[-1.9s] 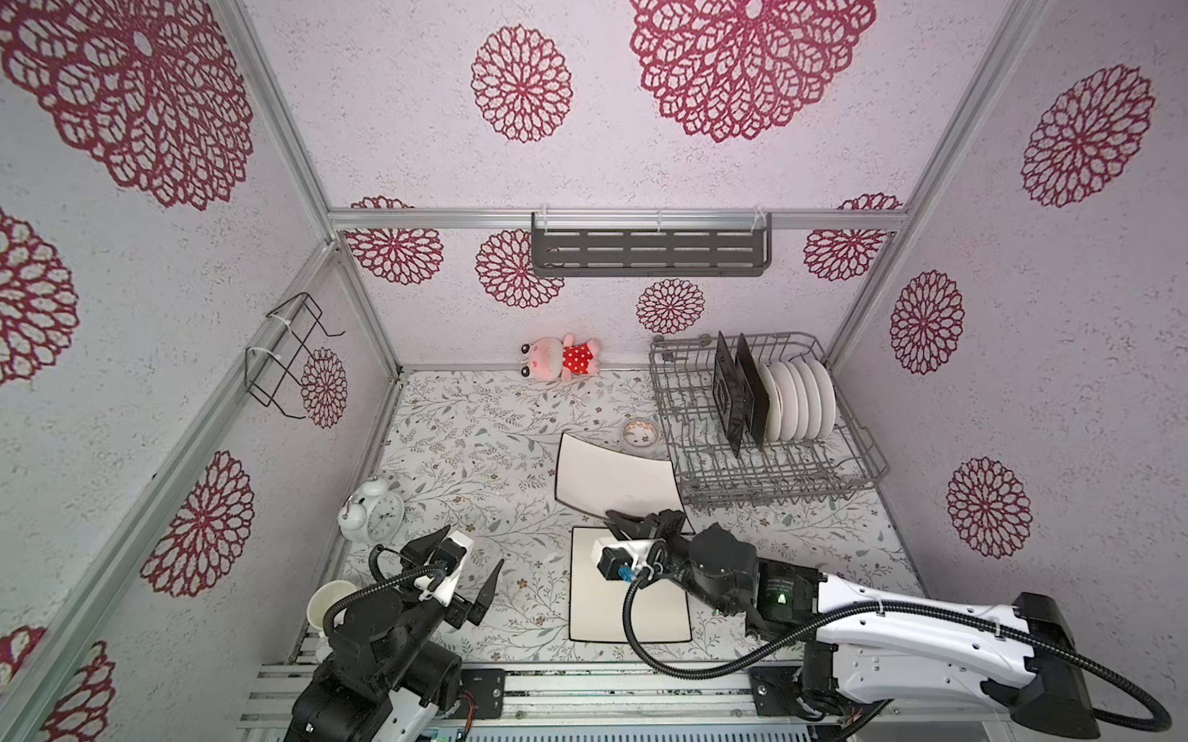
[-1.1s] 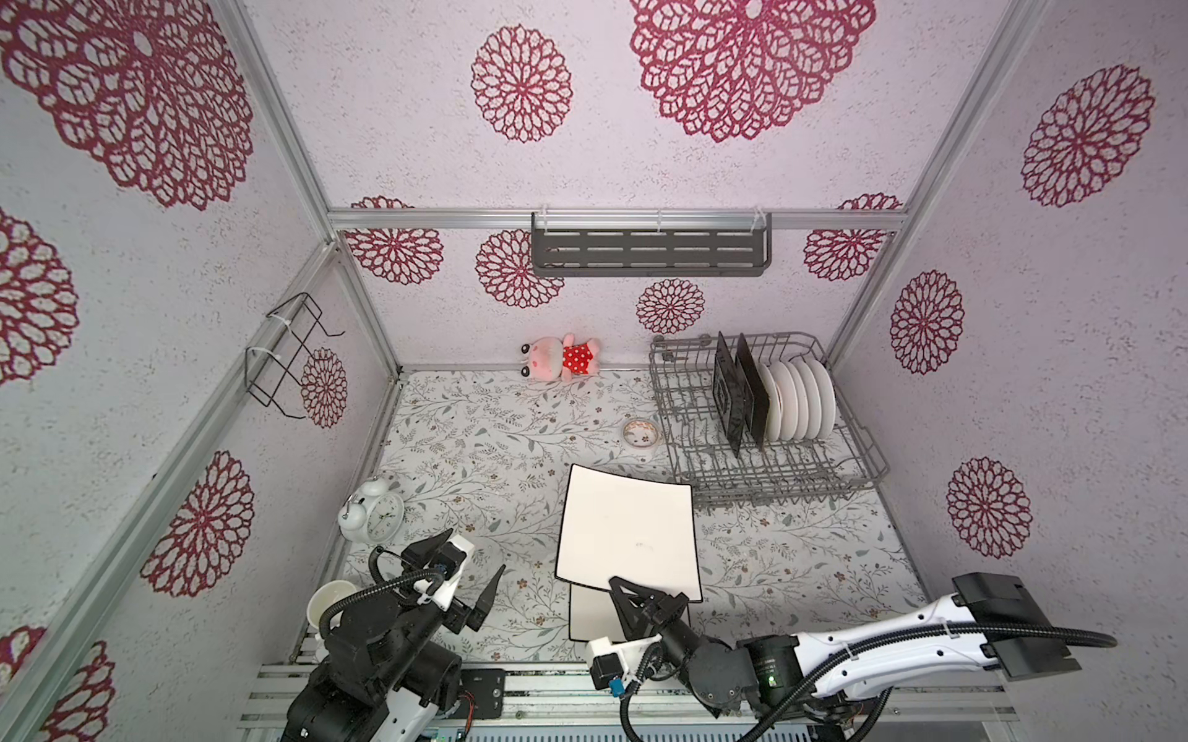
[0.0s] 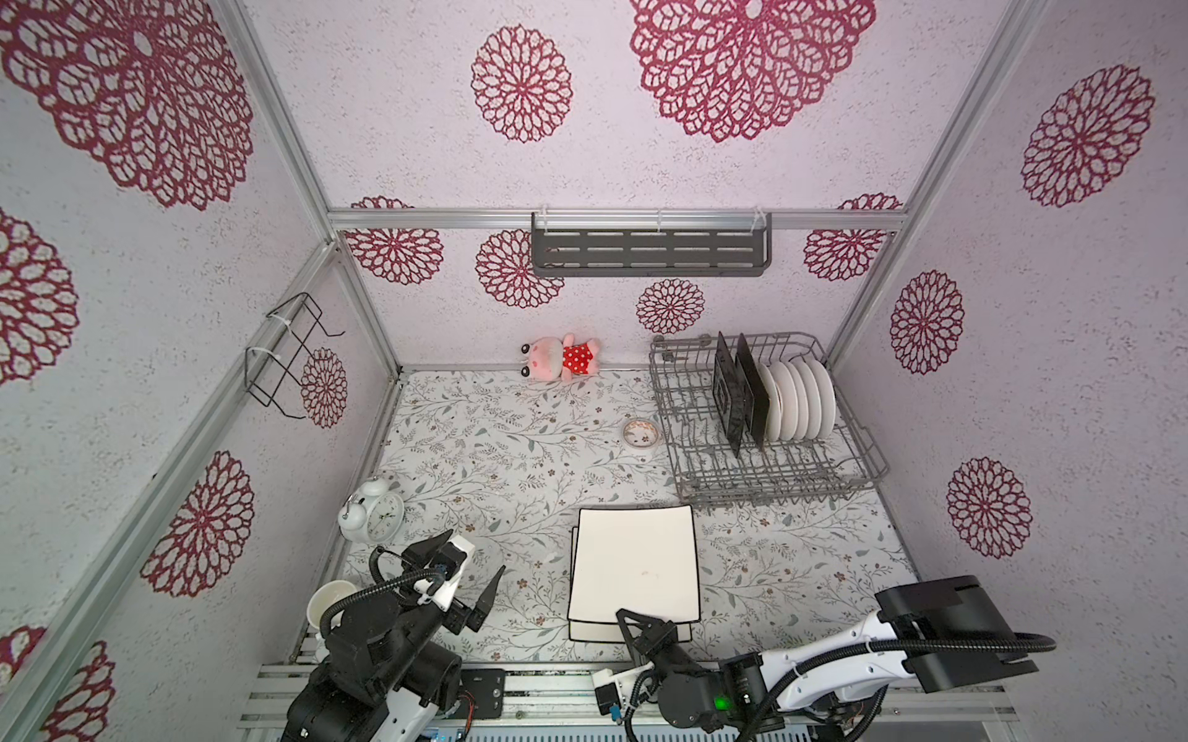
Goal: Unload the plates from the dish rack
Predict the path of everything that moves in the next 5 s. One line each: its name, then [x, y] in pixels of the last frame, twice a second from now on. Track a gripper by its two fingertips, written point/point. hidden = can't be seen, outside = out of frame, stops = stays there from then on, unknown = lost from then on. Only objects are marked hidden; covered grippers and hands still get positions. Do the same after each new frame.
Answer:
white square plate with black rim: [635, 564] [634, 572] [638, 575] [639, 575] [638, 578] [637, 581] stops
robot's left gripper: [455, 533]/[503, 569] [454, 533]/[503, 568] [453, 532]/[502, 567] [453, 532]/[502, 567] [453, 532]/[502, 567] [453, 532]/[502, 567] [453, 532]/[502, 567] [453, 532]/[502, 568] [453, 532]/[502, 568] [449, 531]/[500, 564] [430, 526]/[485, 552]
robot's right gripper: [620, 615]/[620, 613] [625, 624]/[624, 621] [628, 626]/[627, 623] [627, 626]/[627, 624] [625, 628]/[625, 625] [625, 632]/[625, 629] [630, 641]/[628, 632] [626, 644]/[623, 621] [628, 663]/[622, 618] [624, 630]/[650, 572] [707, 515]/[747, 509]

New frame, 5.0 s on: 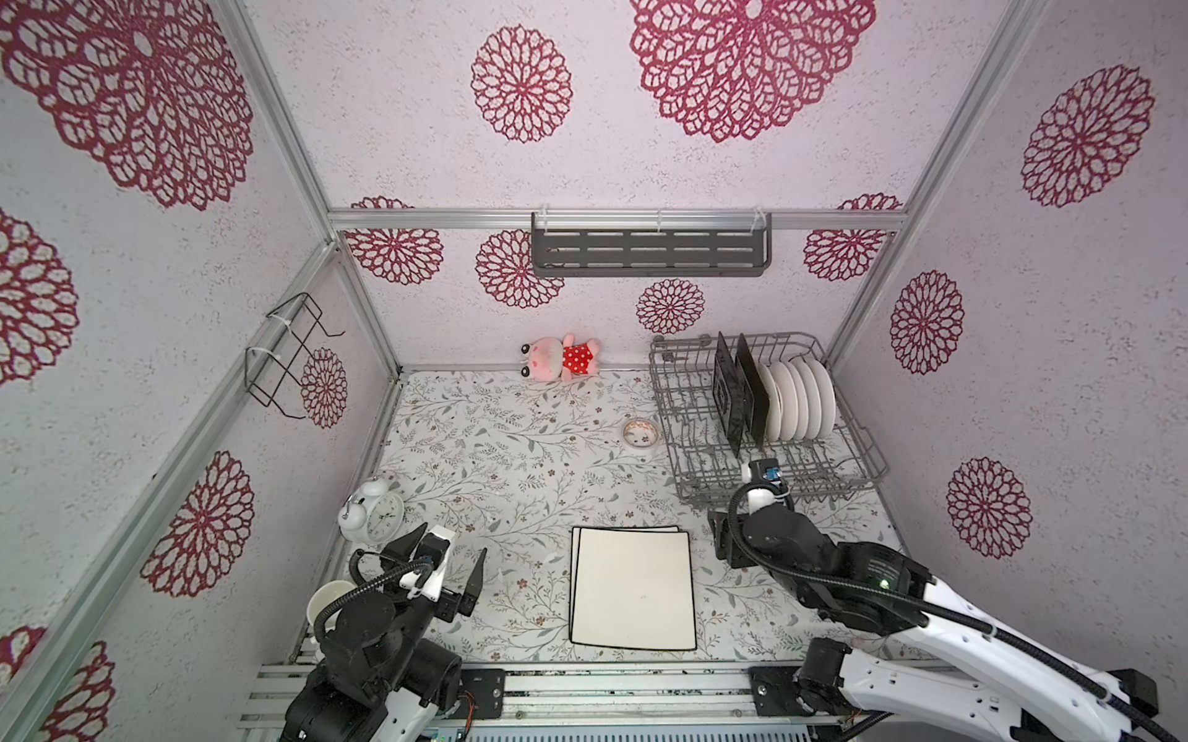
robot's right gripper: [706, 517]/[745, 512] [686, 541]/[707, 546] [679, 551]/[698, 555] [678, 557]/[696, 559] [676, 553]/[690, 555] [675, 550]/[686, 551] [673, 550]/[684, 551] [672, 531]/[710, 529] [682, 565]/[718, 568] [666, 591]/[699, 594] [665, 601]/[692, 603]

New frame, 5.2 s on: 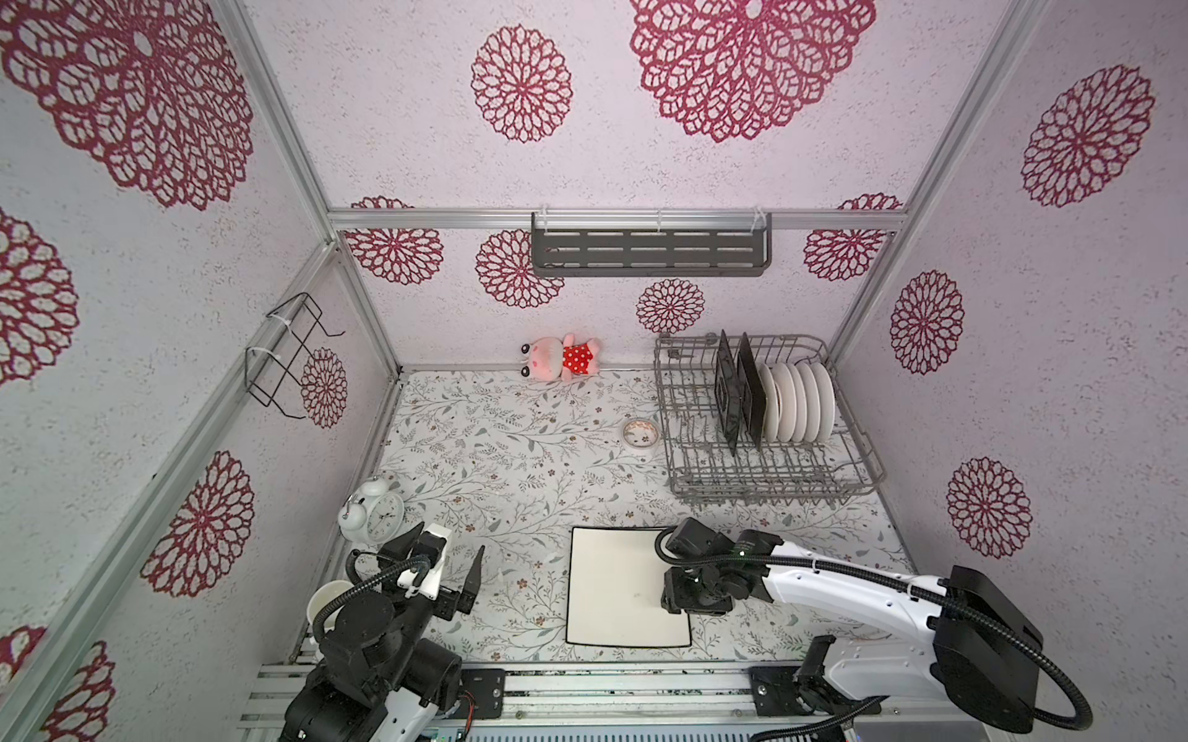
robot's right gripper: [663, 605]/[689, 607] [670, 607]/[696, 608] [671, 563]/[709, 560] [705, 475]/[750, 469] [725, 453]/[764, 451] [718, 448]/[752, 448] [715, 434]/[747, 431] [713, 432]/[742, 427] [713, 418]/[739, 414] [722, 410]/[737, 408] [721, 405]/[732, 403]

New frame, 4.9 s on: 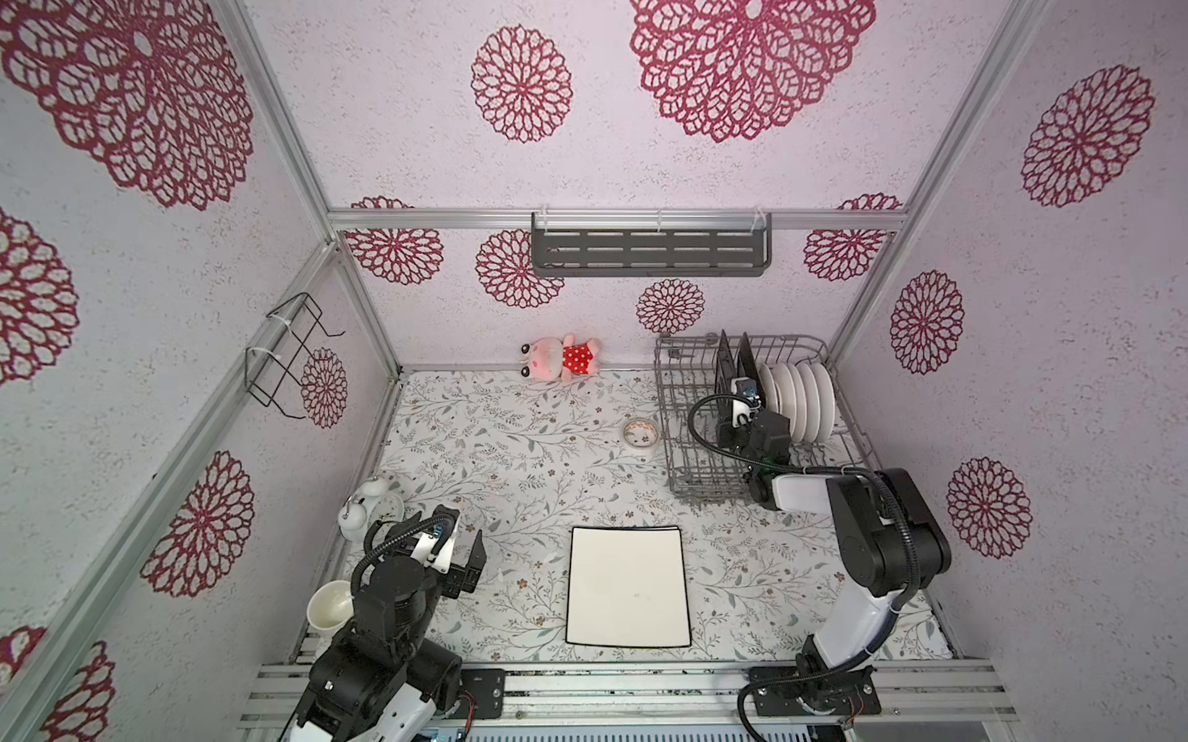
floral square plate: [728, 393] [731, 390] [727, 390] [720, 390] [699, 395] [666, 409] [616, 463] [565, 515] [572, 515] [611, 486] [639, 453]
robot's left gripper: [422, 515]/[478, 533] [422, 515]/[479, 533] [423, 516]/[479, 534] [424, 517]/[481, 537] [429, 519]/[485, 543] [438, 526]/[492, 555] [444, 531]/[495, 565] [446, 540]/[494, 578] stops
robot's right gripper: [721, 405]/[733, 403] [726, 403]/[732, 402] [724, 399]/[730, 398] [717, 402]/[723, 400] [700, 405]/[706, 402] [672, 424]/[678, 419] [605, 499]/[607, 493] [538, 552]/[539, 549] [552, 549]/[553, 545] [611, 531]/[612, 528] [629, 484]/[630, 480]

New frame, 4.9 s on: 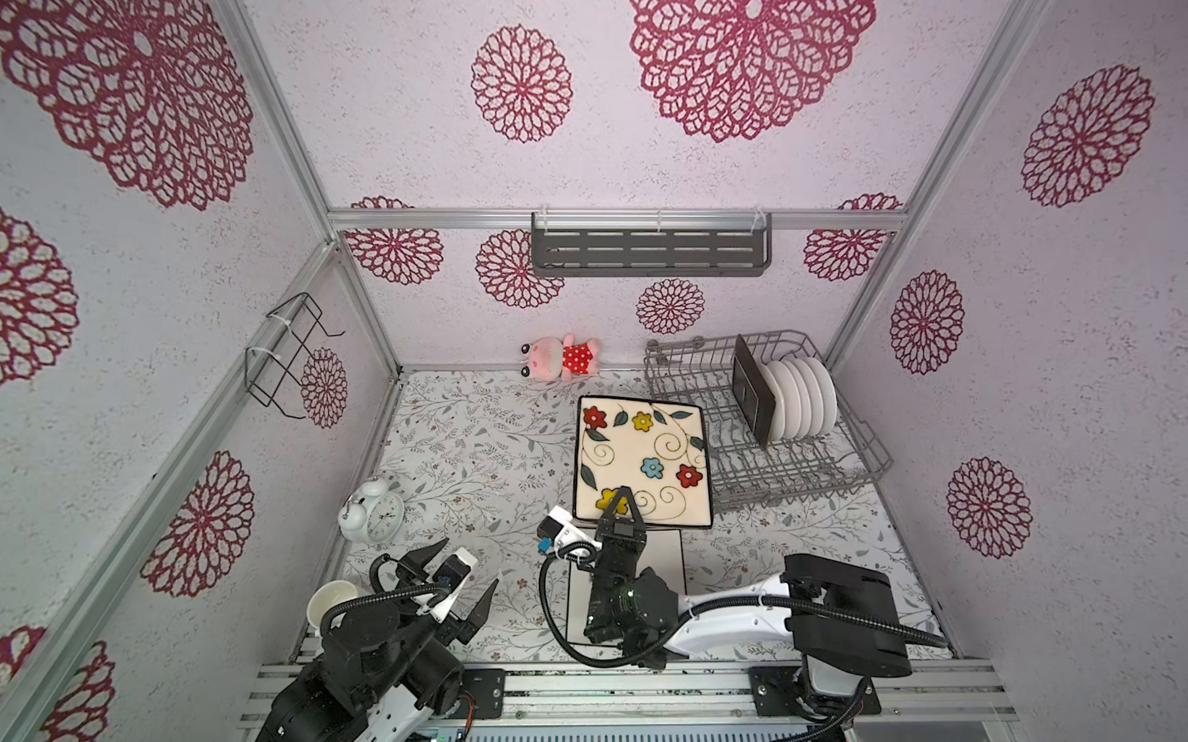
floral square plate: [642, 462] [629, 430] [636, 375] [637, 394] [622, 513] [630, 542] [633, 561] [634, 570] [635, 577] [633, 588] [633, 588]
robot's right gripper: [624, 493]/[626, 489] [609, 460]/[612, 456] [645, 392]/[654, 389] [581, 434]/[585, 427] [608, 528]/[608, 521] [616, 560]/[617, 552] [620, 585]/[620, 578] [623, 600]/[622, 593] [620, 606]/[620, 598] [619, 623]/[619, 610] [624, 633]/[623, 613]

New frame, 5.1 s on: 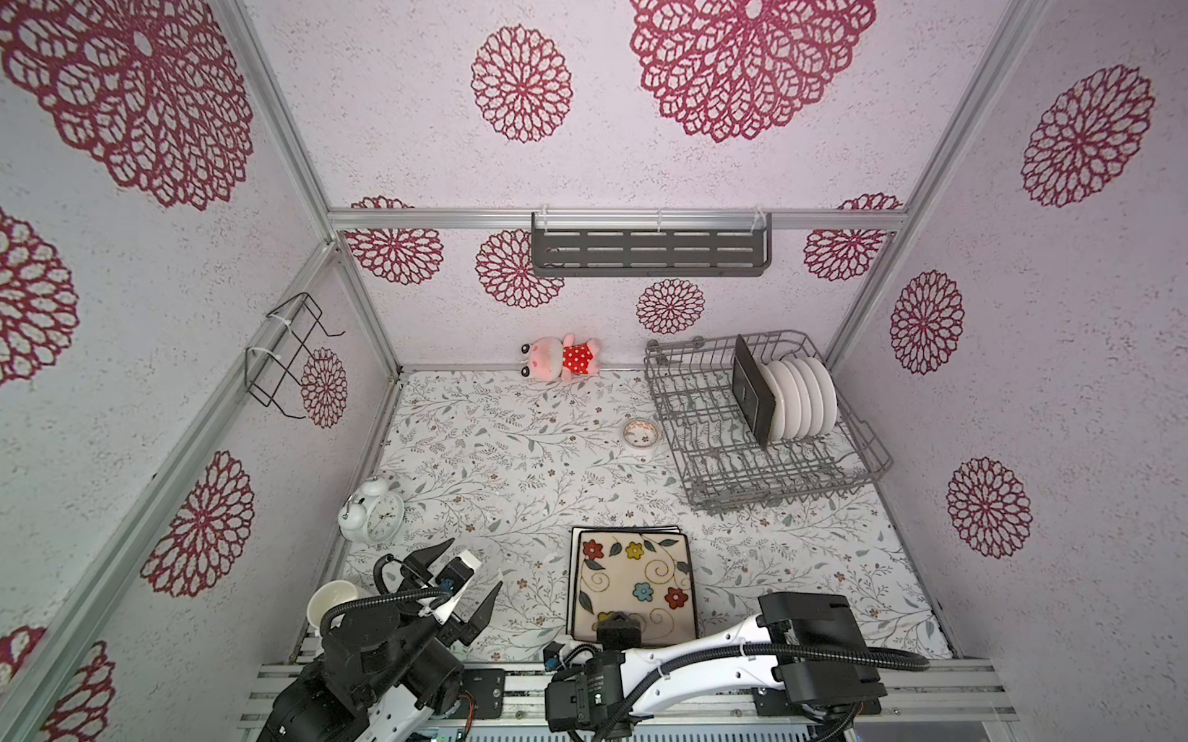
robot's left gripper: [454, 542]/[499, 583] [454, 541]/[499, 583] [454, 540]/[500, 581] [454, 540]/[499, 581] [461, 542]/[504, 586] [508, 462]/[557, 486] [519, 509]/[566, 514] [535, 553]/[578, 556] [547, 567]/[588, 571] [556, 571]/[596, 576] [568, 569]/[605, 575]
robot's right gripper: [623, 634]/[622, 613] [626, 635]/[625, 613] [631, 637]/[629, 613] [631, 645]/[628, 607] [629, 646]/[644, 594] [680, 552]/[721, 539] [682, 561]/[716, 563] [679, 572]/[706, 574] [678, 574]/[698, 576] [672, 576]/[688, 575] [673, 579]/[688, 577]

